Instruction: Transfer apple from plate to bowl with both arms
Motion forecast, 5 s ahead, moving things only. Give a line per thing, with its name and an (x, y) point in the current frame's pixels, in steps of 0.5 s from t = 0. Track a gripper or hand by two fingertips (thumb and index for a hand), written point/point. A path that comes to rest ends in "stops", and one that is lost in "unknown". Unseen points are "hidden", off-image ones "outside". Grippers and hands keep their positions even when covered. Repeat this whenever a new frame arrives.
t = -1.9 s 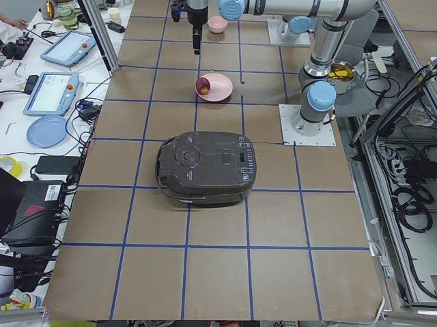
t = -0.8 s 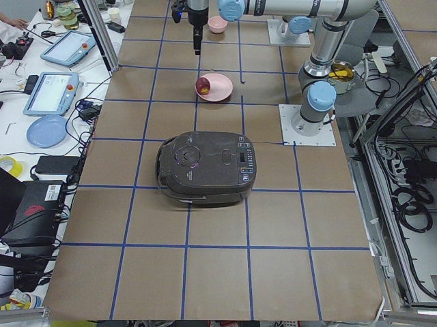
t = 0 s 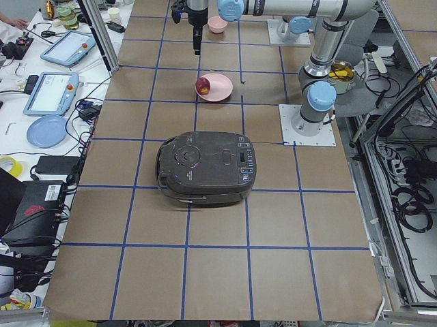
red apple: (203, 86) (203, 86) (203, 86) (203, 86) (203, 86) (203, 86) (203, 86) (203, 85) (202, 80) (201, 70) (200, 57)
robot's left gripper: (198, 56)/(199, 43) (198, 57)/(199, 43) (199, 56)/(199, 43) (197, 67)/(194, 54) (203, 80)/(199, 68) (203, 88)/(199, 76) (206, 94)/(203, 83) (206, 93)/(203, 83) (205, 90)/(202, 81) (202, 82)/(200, 72) (201, 61)/(201, 52)
robot's right gripper: outside outside outside outside outside outside (212, 5)/outside (217, 21)/(217, 16) (218, 24)/(218, 23) (217, 23)/(217, 22) (211, 24)/(211, 24)

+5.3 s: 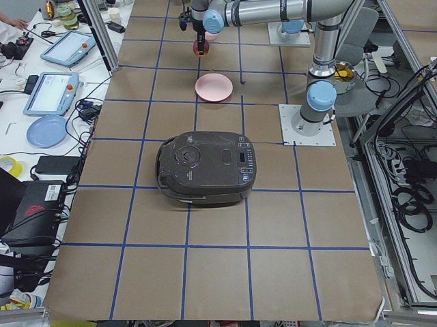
red apple: (201, 48) (204, 46) (207, 44) (210, 42) (213, 46) (215, 49) stops
small pink bowl: (211, 33) (212, 39) (214, 45) (215, 51) stops
robot's left gripper: (202, 56)/(203, 47) (206, 56)/(205, 47) (209, 52)/(209, 43) (211, 51)/(210, 42) (214, 52)/(213, 44) (217, 55)/(216, 47) (215, 55)/(214, 44) (212, 52)/(211, 41) (204, 54)/(204, 42) (201, 54)/(200, 40) (197, 49)/(196, 36)
robot's right gripper: (211, 33)/(211, 33) (215, 47)/(215, 46) (212, 43)/(212, 38) (209, 16)/(212, 9) outside outside outside outside outside stops

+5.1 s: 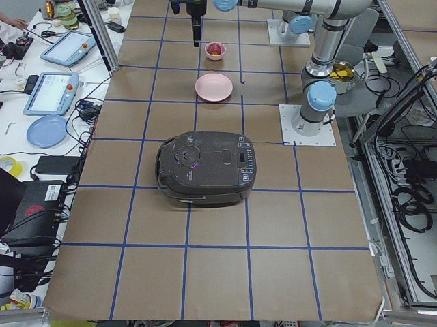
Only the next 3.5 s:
human hand: (27, 24)/(25, 29) (24, 21)/(28, 24) (22, 18)/(31, 18) outside outside outside outside outside

